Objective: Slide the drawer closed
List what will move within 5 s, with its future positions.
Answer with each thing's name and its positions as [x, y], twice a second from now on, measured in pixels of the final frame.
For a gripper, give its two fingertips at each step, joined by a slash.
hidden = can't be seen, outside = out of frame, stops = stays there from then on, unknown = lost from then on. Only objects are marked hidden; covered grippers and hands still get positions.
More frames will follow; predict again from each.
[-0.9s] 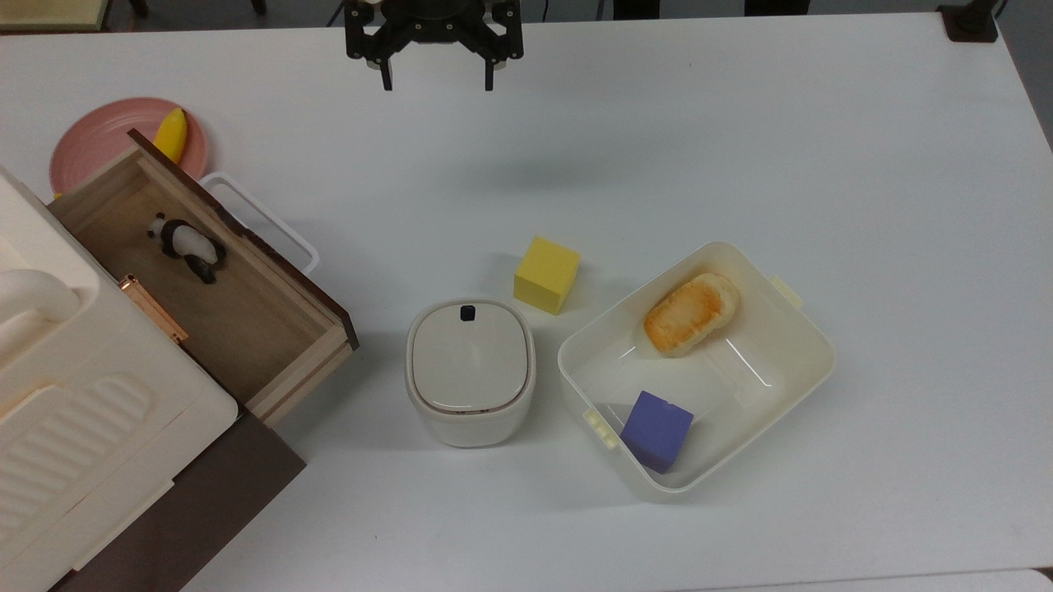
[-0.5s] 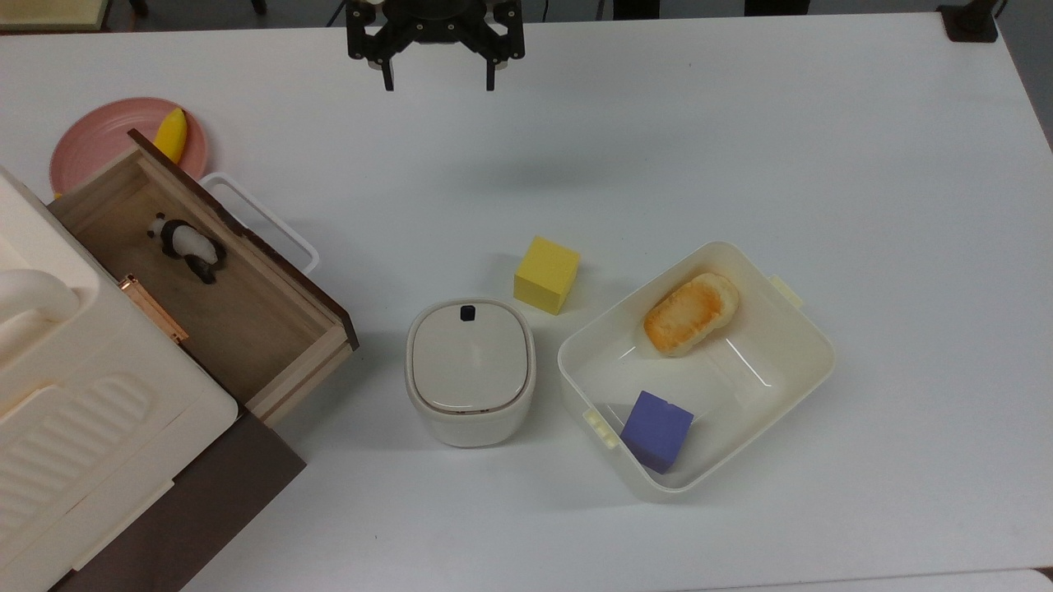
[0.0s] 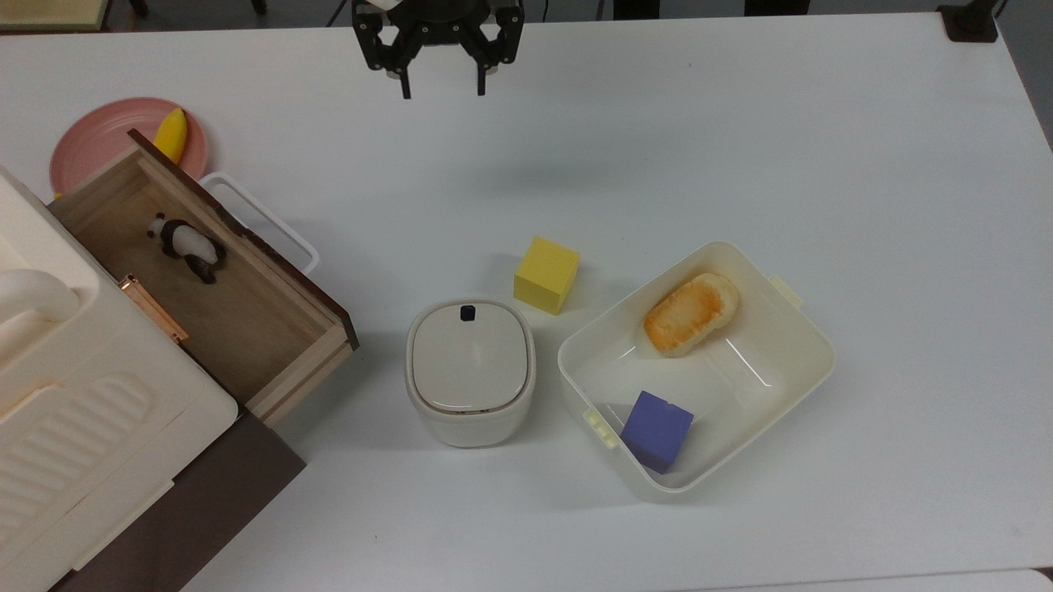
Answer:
wooden drawer with white handle: [188, 291] [188, 291] [188, 291] [188, 291] [188, 291] [166, 313] [117, 354] [97, 372] [92, 376] stops
gripper: [412, 91]/[478, 87] [446, 93]/[447, 93] [429, 100]/[429, 100] [341, 152]/[342, 152] [308, 214]/[308, 214] [272, 238]/[272, 239] [217, 273]/[217, 273] [203, 297]/[204, 297] [198, 302]/[198, 302] [266, 313]/[268, 314] [412, 223]/[418, 225]

